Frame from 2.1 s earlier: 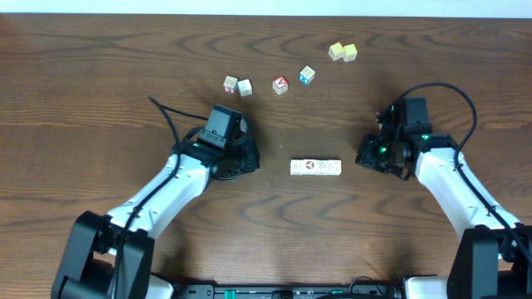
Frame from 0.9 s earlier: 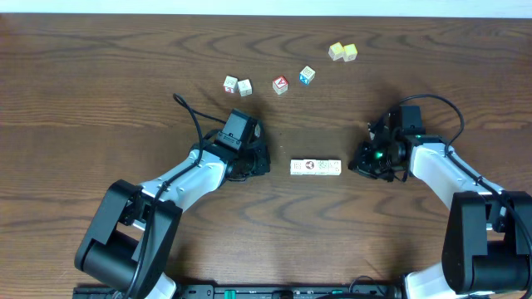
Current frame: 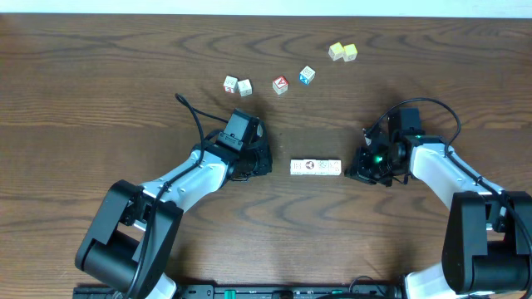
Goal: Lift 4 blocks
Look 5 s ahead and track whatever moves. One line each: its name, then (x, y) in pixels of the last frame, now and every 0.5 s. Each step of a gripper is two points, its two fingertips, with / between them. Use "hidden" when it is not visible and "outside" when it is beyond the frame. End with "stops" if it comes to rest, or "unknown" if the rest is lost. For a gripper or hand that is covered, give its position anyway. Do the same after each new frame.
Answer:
robot's left gripper: (267, 163)/(268, 163) (268, 163)/(269, 163) (271, 163)/(272, 163) (273, 164)/(274, 164) (273, 164)/(274, 164) (273, 164)/(274, 164) (275, 166)/(276, 166) (276, 161)/(277, 161) (277, 161)/(278, 161) (282, 165)/(283, 164) (288, 164)/(289, 164)

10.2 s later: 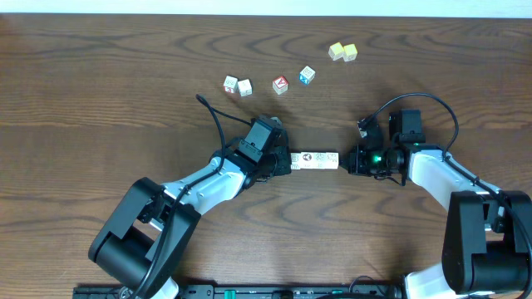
white picture block: (295, 161) (295, 161) (295, 161) (294, 160) (295, 160) (295, 159) (296, 155) (297, 153) stops
white block with soccer ball picture: (307, 160) (307, 160) (307, 160) (307, 160) (307, 160) (308, 159) (309, 157) (310, 154) (310, 151) stops
white picture block: (320, 160) (320, 160) (320, 160) (319, 160) (320, 160) (320, 160) (321, 158) (323, 154) (324, 150) stops
white picture block: (332, 160) (332, 160) (332, 160) (332, 161) (332, 161) (332, 161) (334, 158) (335, 154) (337, 149) stops
robot's left gripper: (287, 160)/(288, 160) (287, 160)/(288, 160) (287, 160)/(288, 160) (287, 161)/(288, 161) (288, 158)/(289, 158) (288, 158)/(289, 157) (289, 154)/(290, 154) (290, 149)/(291, 149) stops
robot's right gripper: (338, 162)/(338, 162) (338, 162)/(338, 162) (338, 162)/(338, 162) (337, 162)/(337, 162) (337, 162)/(337, 162) (338, 162)/(338, 162) (339, 159)/(339, 159) (342, 152)/(342, 152) (344, 149)/(344, 149) stops

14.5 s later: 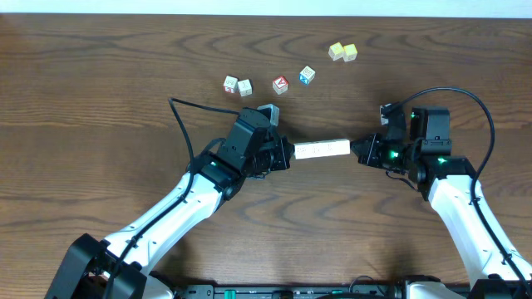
white picture block: (302, 151) (302, 151) (302, 151) (302, 151) (302, 150) (301, 150) (299, 152) (297, 155) (295, 157) (297, 161) (299, 162)
white block with soccer ball picture: (316, 149) (316, 149) (316, 149) (315, 149) (315, 149) (314, 149) (312, 150) (310, 152) (309, 156) (310, 159) (311, 161)
white picture block: (329, 149) (329, 149) (329, 149) (329, 148) (329, 148) (328, 148) (325, 148) (323, 149) (322, 153) (323, 157) (323, 160)
white picture block: (343, 147) (343, 147) (343, 147) (343, 147) (343, 146) (341, 147) (338, 147) (336, 147) (335, 152) (336, 155) (336, 158)
robot's left gripper: (294, 148)/(295, 148) (294, 148)/(295, 148) (294, 148)/(295, 148) (294, 148)/(295, 148) (293, 148)/(294, 148) (293, 147)/(294, 147) (292, 148)/(293, 148) (289, 154)/(290, 154) (288, 159)/(289, 158) (289, 157)/(290, 157) (291, 163)/(292, 163)
robot's right gripper: (349, 145)/(349, 145) (349, 145)/(349, 145) (349, 145)/(349, 145) (349, 144)/(349, 144) (349, 144)/(349, 144) (348, 144)/(348, 144) (344, 143)/(344, 143) (342, 143)/(342, 143) (340, 150)/(340, 150) (341, 154)/(341, 154) (341, 155)/(341, 155)

